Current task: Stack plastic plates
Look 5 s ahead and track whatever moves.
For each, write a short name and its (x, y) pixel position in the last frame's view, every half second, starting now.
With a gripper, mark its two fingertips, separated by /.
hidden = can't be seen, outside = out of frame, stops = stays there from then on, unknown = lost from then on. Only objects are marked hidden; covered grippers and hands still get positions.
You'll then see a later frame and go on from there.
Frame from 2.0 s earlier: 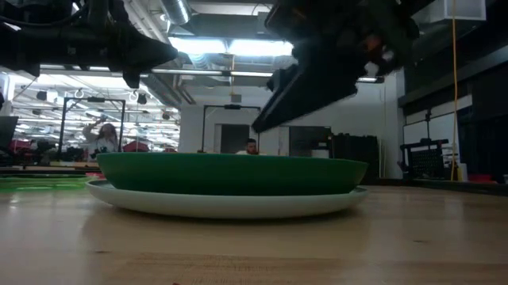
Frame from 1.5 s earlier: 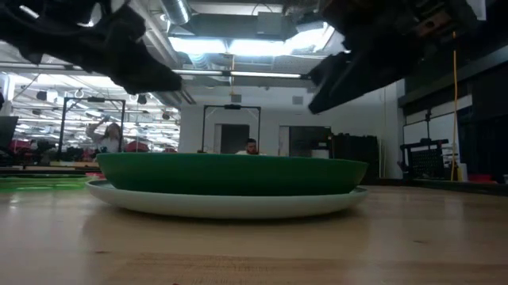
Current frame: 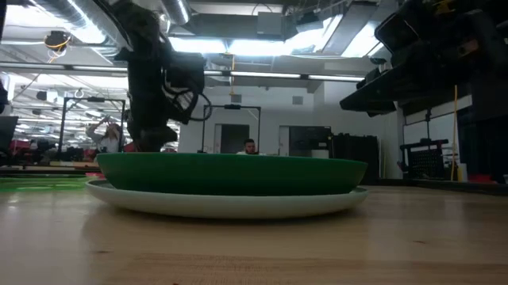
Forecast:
translucent pink plate: (135, 177) (135, 177) (135, 177) hidden (197, 142) (204, 135) (217, 124) (232, 131) hidden hidden hidden
robot's left gripper: (147, 161)/(152, 168) (140, 170)/(145, 177) (138, 178)/(141, 182) (141, 176)/(141, 176) (178, 149)/(178, 149) (220, 103)/(220, 103) (200, 88)/(199, 88) (205, 105)/(203, 104) (146, 90)/(135, 81) (63, 109)/(52, 109) (39, 124)/(28, 128)

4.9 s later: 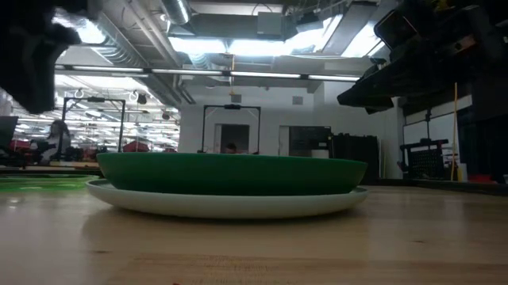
translucent green plate with orange tape: (43, 184) (43, 184) (43, 184) (45, 183) (45, 183) (45, 184) (54, 173) (99, 137) (179, 92) (207, 95) (217, 110)
robot's left gripper: (50, 111)/(40, 114) (9, 169)/outside (11, 182)/(1, 190) (13, 186)/(13, 186) (17, 185)/(17, 185) (17, 185)/(17, 185) (37, 166)/(36, 166) (76, 123)/(76, 123) (154, 67)/(153, 67) (187, 70)/(187, 70) (194, 93)/(194, 93)
robot's right gripper: (352, 94)/(340, 102) (350, 94)/(339, 103) (349, 95)/(338, 103) (349, 95)/(338, 103) (349, 95)/(338, 103) (349, 95)/(337, 103) (349, 95)/(337, 103) (348, 95)/(337, 103) (347, 96)/(336, 103) (347, 96)/(336, 103) (357, 105)/(343, 112)

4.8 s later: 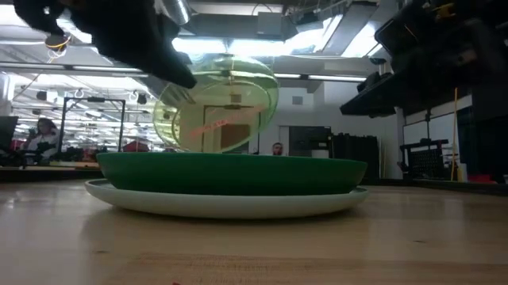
translucent green plate with orange tape: (216, 106) (218, 118) (220, 129) hidden hidden hidden hidden hidden hidden hidden hidden
robot's left gripper: (192, 83)/(192, 83) (188, 106)/(188, 106) (190, 112)/(187, 113) (148, 106)/(135, 103) (38, 109)/(9, 97) outside outside outside outside outside outside

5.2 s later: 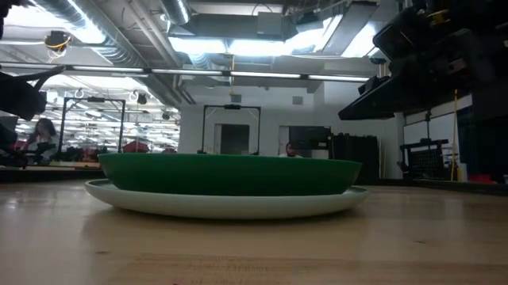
translucent green plate with green tape: hidden hidden (19, 132) (98, 137) (177, 141) (225, 144) hidden hidden hidden hidden hidden
robot's left gripper: outside outside outside (130, 89)/(130, 89) (191, 117)/(191, 116) (194, 138)/(196, 136) (187, 123)/(189, 120) (163, 113)/(162, 111) (145, 90)/(145, 90) (137, 85)/(137, 84) (128, 62)/(128, 62)
robot's right gripper: (351, 113)/(341, 118) (351, 113)/(341, 118) (351, 112)/(341, 117) (351, 112)/(341, 117) (351, 112)/(341, 117) (351, 113)/(341, 118) (346, 115)/(338, 119) (342, 123)/(341, 124) (359, 101)/(359, 101) (384, 99)/(384, 99) (390, 97)/(390, 97)

